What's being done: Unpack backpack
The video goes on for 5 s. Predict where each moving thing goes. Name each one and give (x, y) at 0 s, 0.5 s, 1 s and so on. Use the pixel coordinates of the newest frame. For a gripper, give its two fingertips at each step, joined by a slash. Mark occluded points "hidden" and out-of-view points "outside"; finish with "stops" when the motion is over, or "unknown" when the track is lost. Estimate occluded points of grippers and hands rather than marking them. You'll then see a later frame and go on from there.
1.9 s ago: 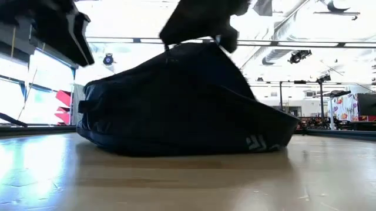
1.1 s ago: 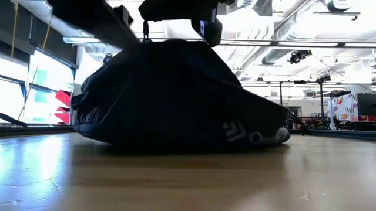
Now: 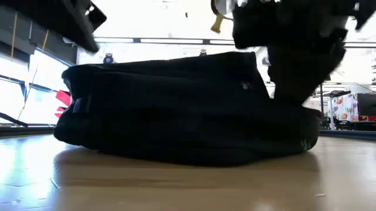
dark Outdoor zippered bag: (183, 110) (184, 108) (185, 106) (185, 107) (185, 108) (180, 111) (167, 113) (156, 117) (149, 116) (147, 112) (145, 108)
robot's left gripper: (96, 53)/(96, 53) (148, 7)/outside (155, 61)/(144, 54) (159, 32)/(148, 32) (163, 72)/(154, 76) (148, 68)/(147, 68) (100, 71)/(100, 71) (55, 88)/(55, 88) (32, 89)/(32, 89) (27, 90)/(27, 90) (31, 70)/(31, 70)
robot's right gripper: (274, 130)/(274, 130) (165, 27)/(165, 27) (159, 30)/(159, 30) (159, 27)/(159, 27) (163, 29)/(163, 29) (200, 72)/(200, 72) (248, 126)/(248, 126) (304, 145)/(304, 145) (330, 129)/(330, 129) (359, 126)/(359, 126) (357, 82)/(346, 84)

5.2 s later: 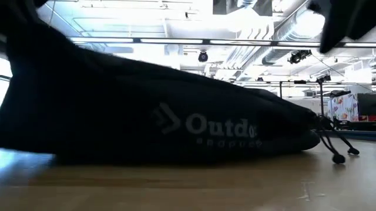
dark Outdoor zippered bag: (144, 107) (175, 79) (162, 76) (160, 74) (154, 64) (149, 54) (145, 62) (146, 74) (195, 100) (168, 77) (140, 71)
robot's left gripper: (43, 48)/(43, 48) outside outside outside outside outside outside outside outside outside outside
robot's right gripper: (354, 43)/(327, 54) (229, 29)/(221, 38) outside/(183, 11) outside outside outside outside (225, 32)/(225, 32) (316, 125)/(316, 125) (231, 20)/(231, 20) outside

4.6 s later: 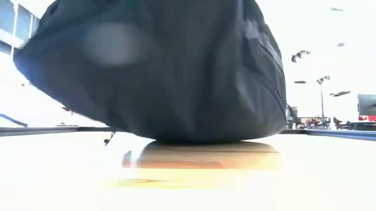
dark Outdoor zippered bag: (159, 69) (135, 71) (112, 73) (154, 81) (247, 101) (252, 112) (257, 120) (216, 119) (190, 121) (190, 123) (206, 121)
robot's left gripper: outside outside outside outside outside outside (202, 72)/(204, 70) (192, 95)/(193, 97) (172, 61)/(173, 61) (149, 107)/(149, 107) (172, 109)/(172, 109)
robot's right gripper: outside outside (146, 7)/(146, 7) (224, 64)/(224, 64) (350, 96)/(353, 99) outside (314, 102)/(315, 108) (308, 105)/(312, 112) (246, 71)/(250, 77) (237, 119)/(242, 121) (234, 107)/(238, 109)

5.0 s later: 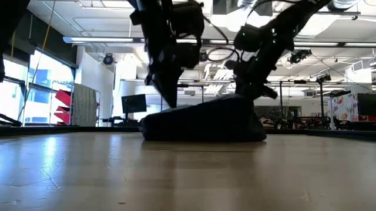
dark Outdoor zippered bag: (206, 121) (200, 122) stops
robot's left gripper: (172, 109)/(172, 109) (177, 94)/(177, 94) (158, 14)/(158, 14) outside (90, 6)/(90, 6) (105, 33)/(105, 33) (105, 71)/(105, 71) (105, 76)/(105, 76) (105, 76)/(105, 76) (99, 50)/(99, 50) (88, 45)/(88, 45)
robot's right gripper: (234, 107)/(238, 109) (249, 113)/(252, 113) (259, 56)/(261, 58) (307, 35)/(309, 39) (298, 42)/(299, 47) (285, 74)/(287, 79) (285, 74)/(287, 79) (286, 58)/(285, 64) stops

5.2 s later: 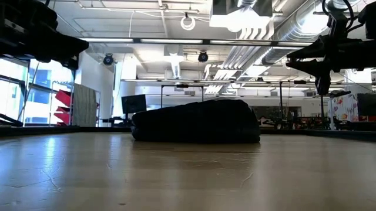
robot's right gripper: (285, 60)/(285, 66) (285, 60)/(285, 66) (296, 46)/(293, 52) (296, 48)/(293, 52) stops

